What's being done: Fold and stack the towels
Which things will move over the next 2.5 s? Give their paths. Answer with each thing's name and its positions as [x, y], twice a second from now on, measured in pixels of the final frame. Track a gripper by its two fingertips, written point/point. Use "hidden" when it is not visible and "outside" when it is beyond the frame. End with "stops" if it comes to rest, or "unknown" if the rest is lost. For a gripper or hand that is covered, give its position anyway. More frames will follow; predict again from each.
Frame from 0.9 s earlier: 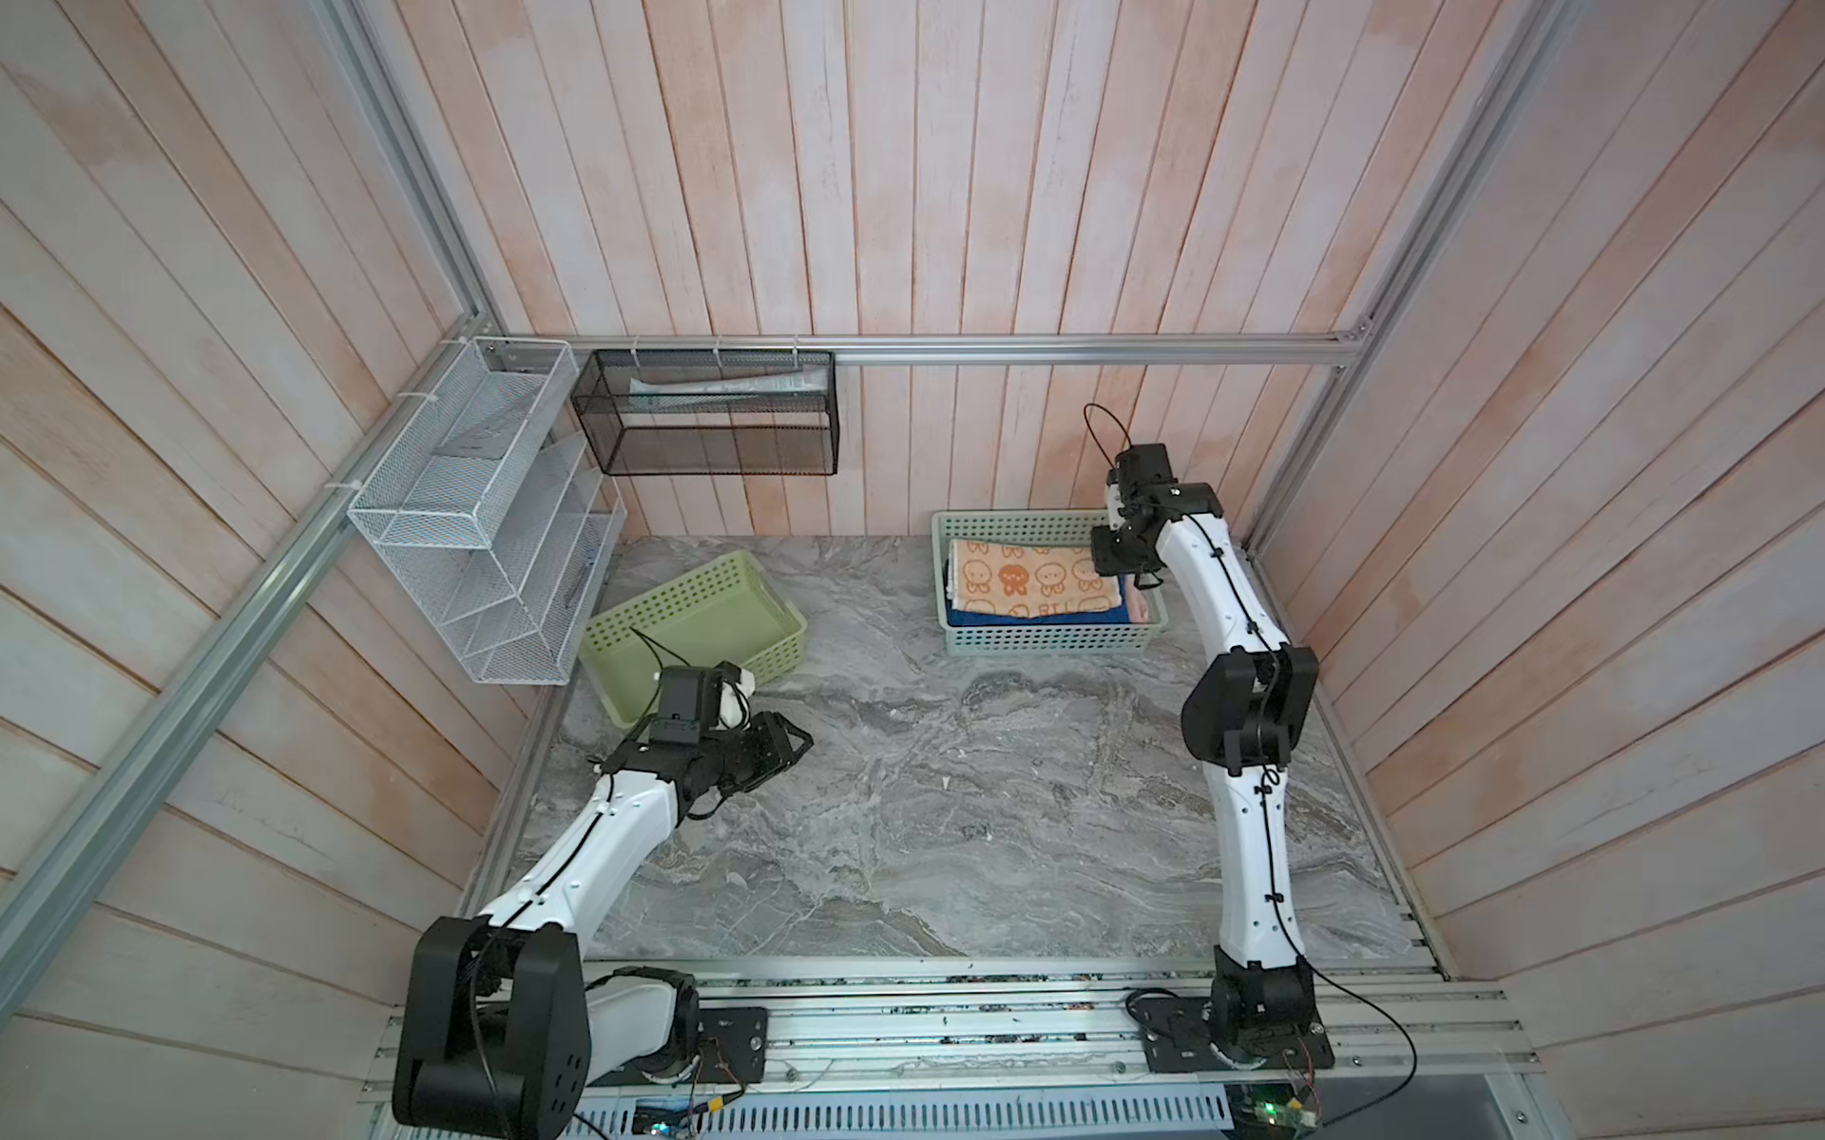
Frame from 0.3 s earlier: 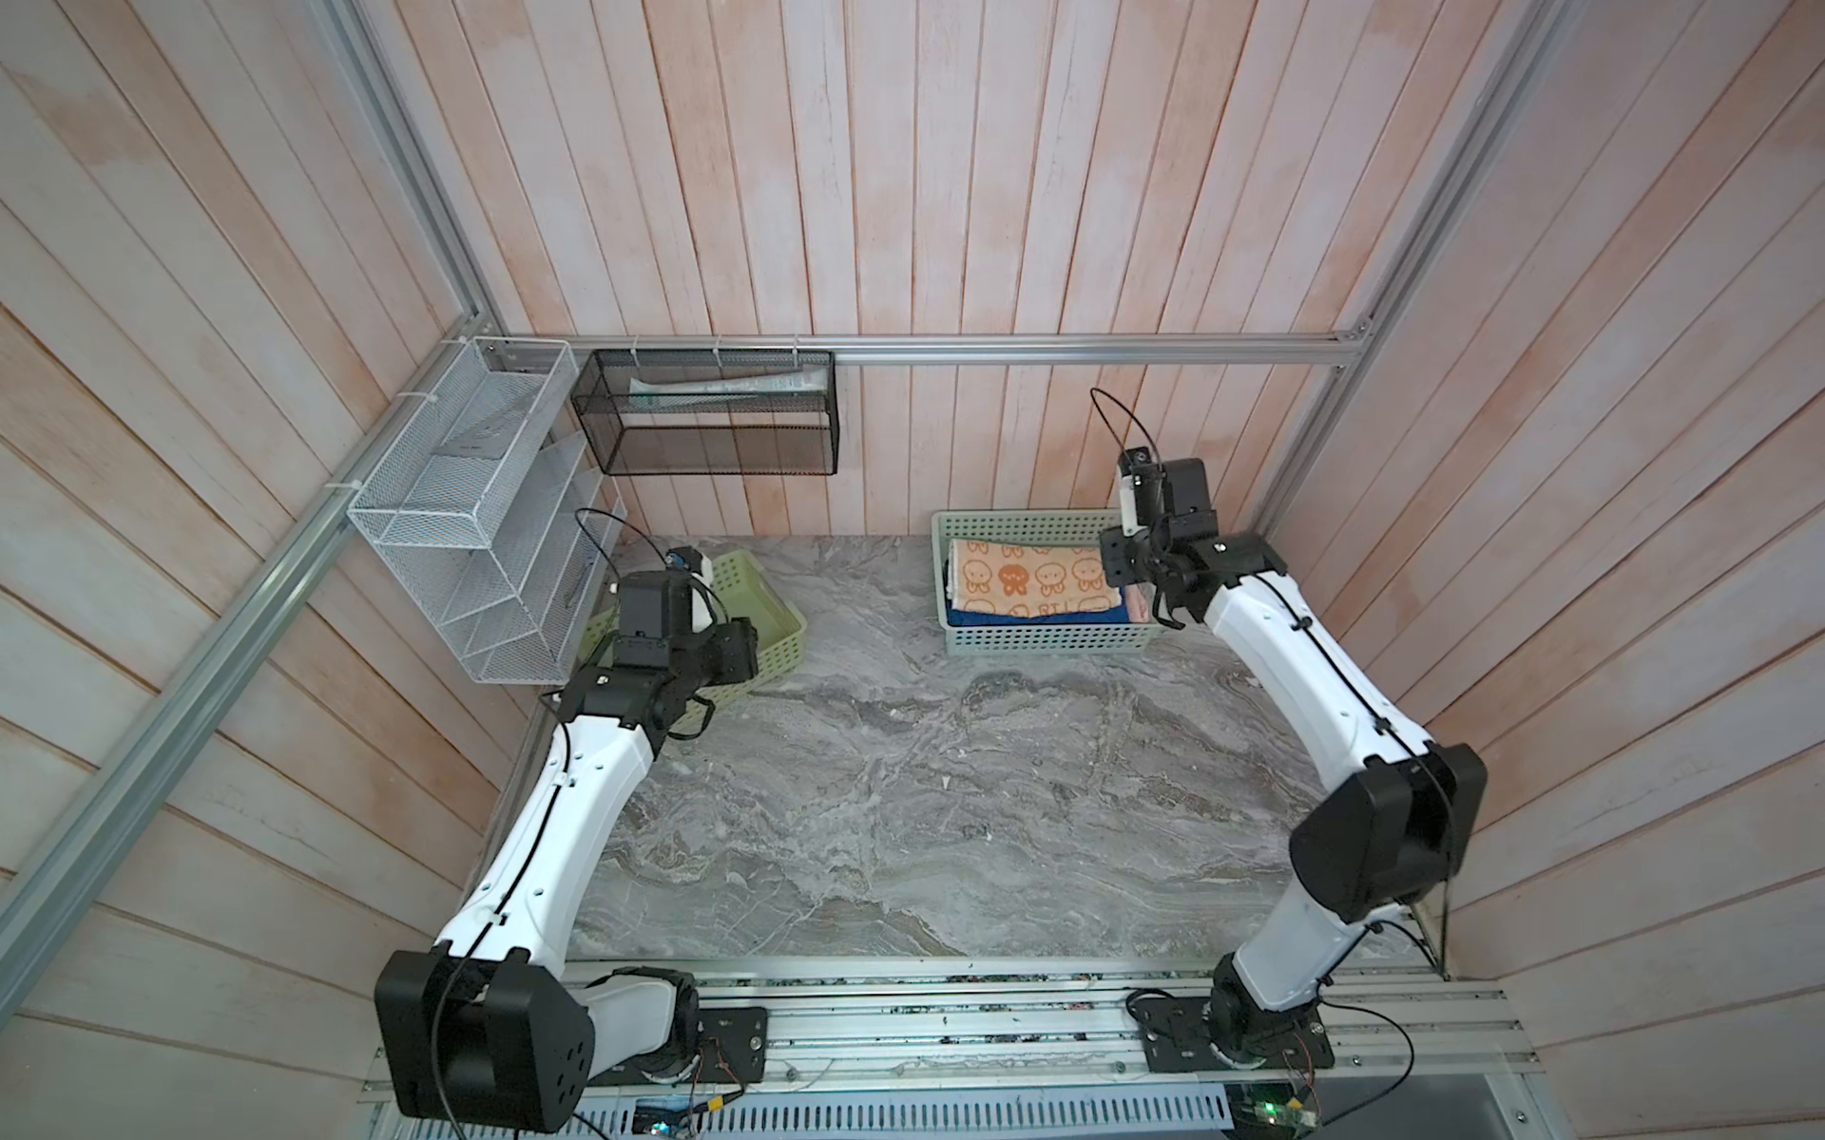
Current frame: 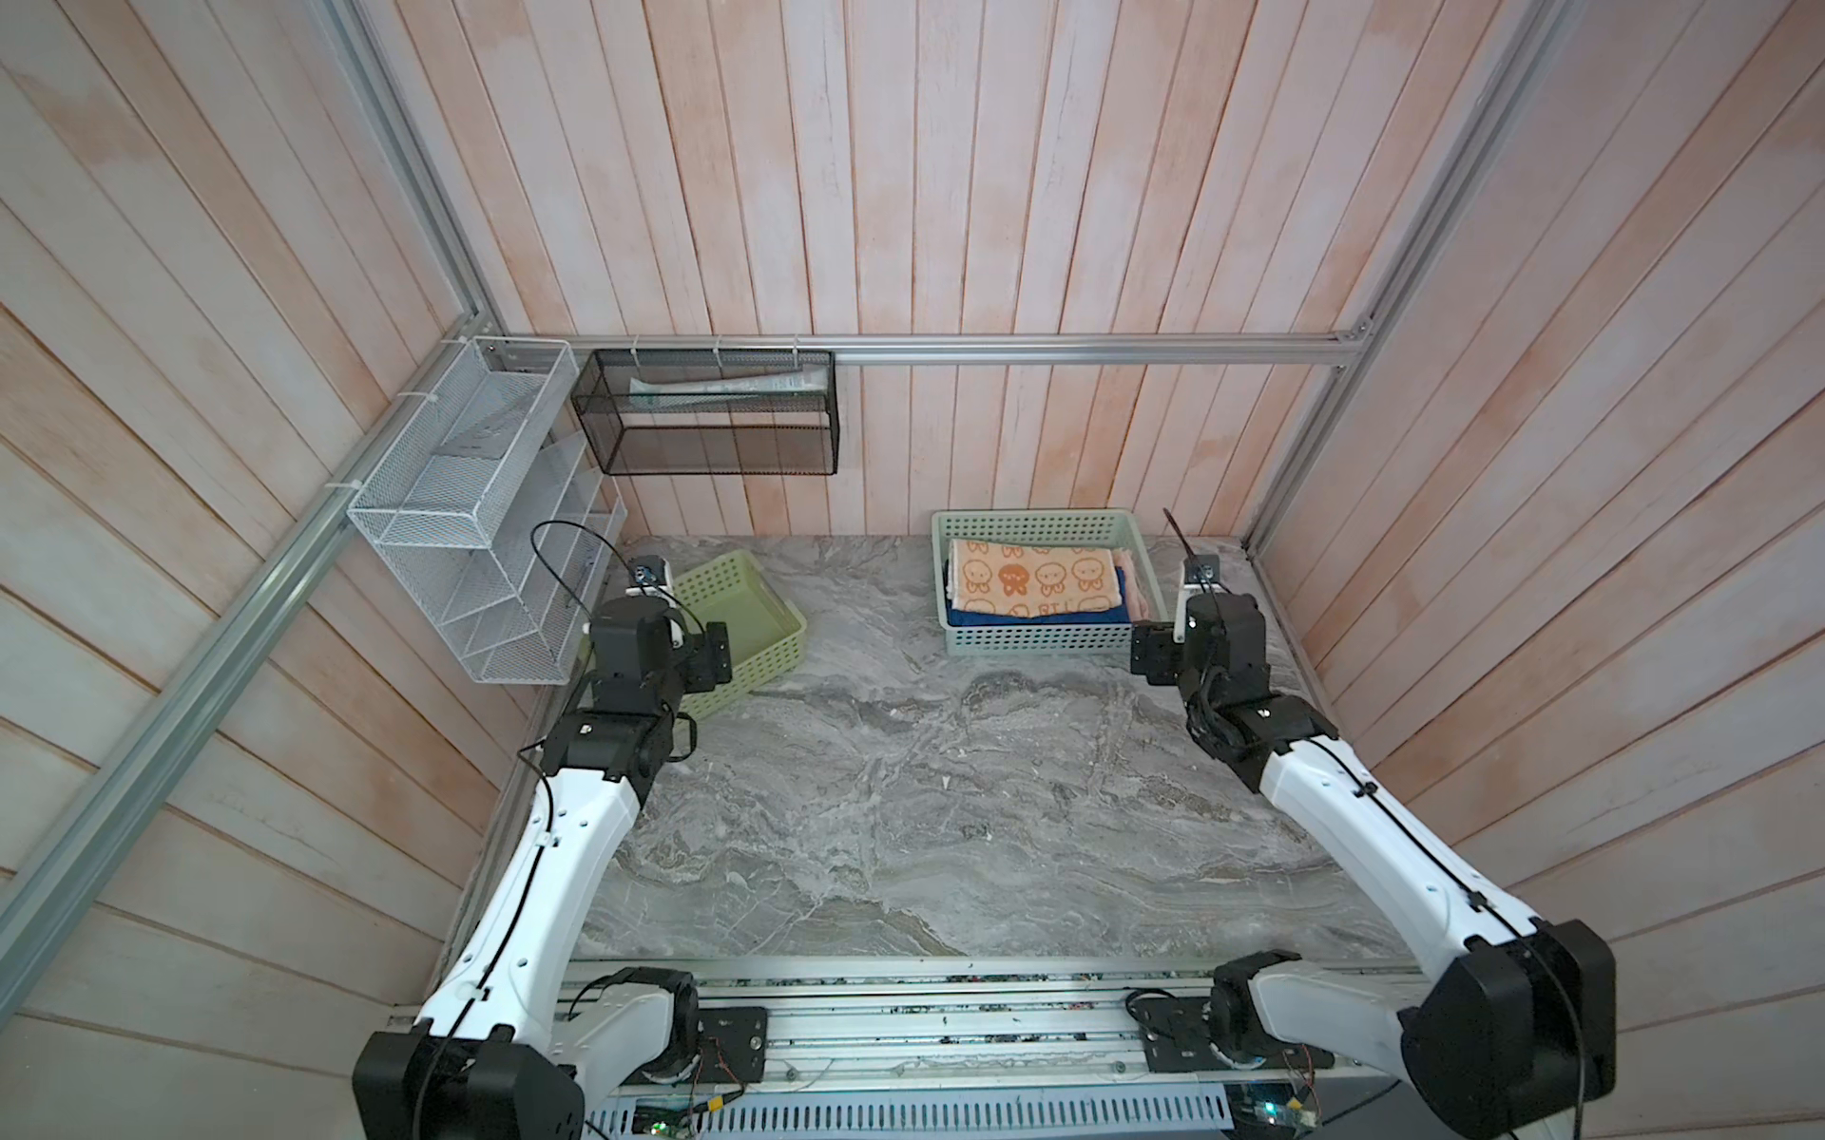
left gripper: [630, 633]/[719, 627] [619, 693]/[710, 681] [630, 707]/[724, 693] stops
right gripper: [1138, 630]/[1223, 633] [1166, 695]/[1255, 707] [1181, 695]/[1272, 715] [1189, 693]/[1283, 717] stops

